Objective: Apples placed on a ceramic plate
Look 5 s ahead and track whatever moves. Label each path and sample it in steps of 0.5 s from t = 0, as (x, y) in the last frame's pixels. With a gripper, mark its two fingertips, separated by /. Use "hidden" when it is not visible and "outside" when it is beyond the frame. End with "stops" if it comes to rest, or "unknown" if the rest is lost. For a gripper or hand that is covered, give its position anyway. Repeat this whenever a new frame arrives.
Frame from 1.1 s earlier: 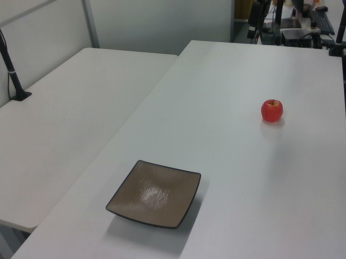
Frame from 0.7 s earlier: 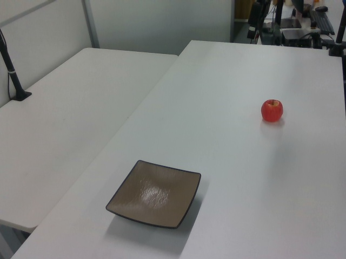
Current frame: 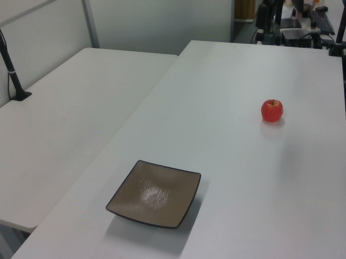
red apple: (272, 111) (272, 111) (272, 111) (272, 111) (272, 111) (272, 111) (272, 111) (269, 107) (265, 84) (261, 49) (246, 49)
gripper: (265, 33)/(258, 41) (294, 38)/(290, 48) (314, 62)/(314, 72) (300, 84)/(301, 96) (285, 91)/(286, 104) (276, 101)/(278, 114) (275, 106)/(277, 119) (274, 109)/(275, 119) (269, 84)/(271, 94) (264, 45)/(265, 52) (253, 43)/(256, 50)

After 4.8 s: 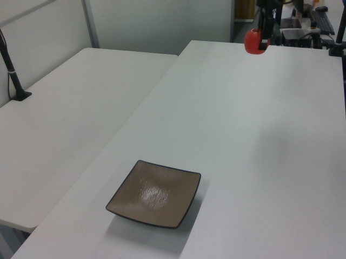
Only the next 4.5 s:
red apple: (257, 42) (231, 58) (195, 109) (174, 154) (164, 178) (161, 186) (158, 189) stops
gripper: (260, 43)/(261, 50) (238, 54)/(241, 61) (199, 108)/(200, 119) (176, 158)/(176, 172) (165, 177)/(165, 191) (164, 183)/(165, 198) (163, 177)/(164, 197) (159, 135)/(159, 153) (201, 53)/(199, 66) (253, 21)/(249, 30)

